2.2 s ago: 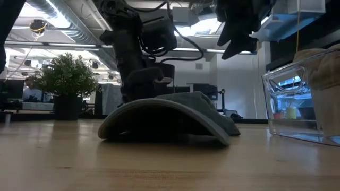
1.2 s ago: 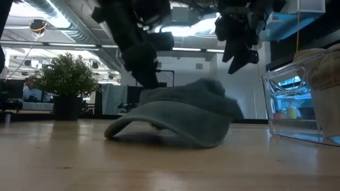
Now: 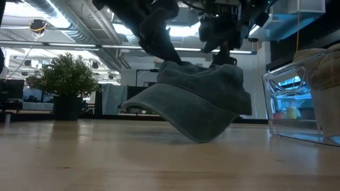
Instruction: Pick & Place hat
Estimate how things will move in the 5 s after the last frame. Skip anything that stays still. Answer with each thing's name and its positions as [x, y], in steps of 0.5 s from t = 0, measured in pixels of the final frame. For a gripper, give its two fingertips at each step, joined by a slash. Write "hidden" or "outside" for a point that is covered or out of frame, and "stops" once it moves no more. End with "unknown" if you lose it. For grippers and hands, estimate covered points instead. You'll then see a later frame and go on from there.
gray-green baseball cap: [193, 99] [195, 99] [204, 97] [219, 82] [240, 21] hidden hidden hidden hidden hidden hidden
robot's left gripper: [180, 65]/[180, 65] [181, 63]/[181, 63] [181, 63]/[181, 63] [176, 46]/[178, 44] [158, 32]/[161, 31] [160, 58]/[163, 58] [167, 59]/[170, 59] stops
robot's right gripper: [206, 53]/[208, 73] [213, 60]/[214, 74] [214, 63]/[214, 65] [217, 47]/[217, 49] outside outside outside outside stops

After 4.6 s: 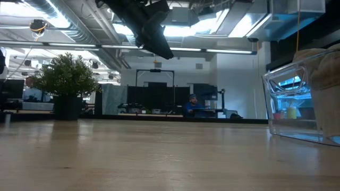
robot's left gripper: [169, 58]/[172, 57] [169, 58]/[171, 57] [169, 58]/[171, 57] [168, 58]/[171, 58] [169, 58]/[171, 57] [164, 59]/[167, 59] [153, 22]/[155, 19] outside outside [109, 18]/[108, 11] [107, 38]/[106, 32]
robot's right gripper: outside outside outside outside outside outside outside outside outside outside outside/[288, 4]

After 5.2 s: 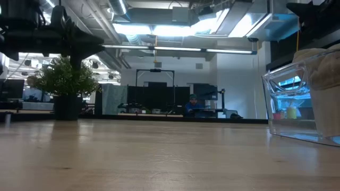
robot's left gripper: [106, 48]/[105, 42] [99, 48]/[100, 43] [93, 49]/[94, 44] [93, 51]/[94, 47] stops
robot's right gripper: outside/[287, 5] outside/[285, 8] [298, 6]/[281, 24] [287, 15]/[272, 32] [271, 39]/[264, 51] stops

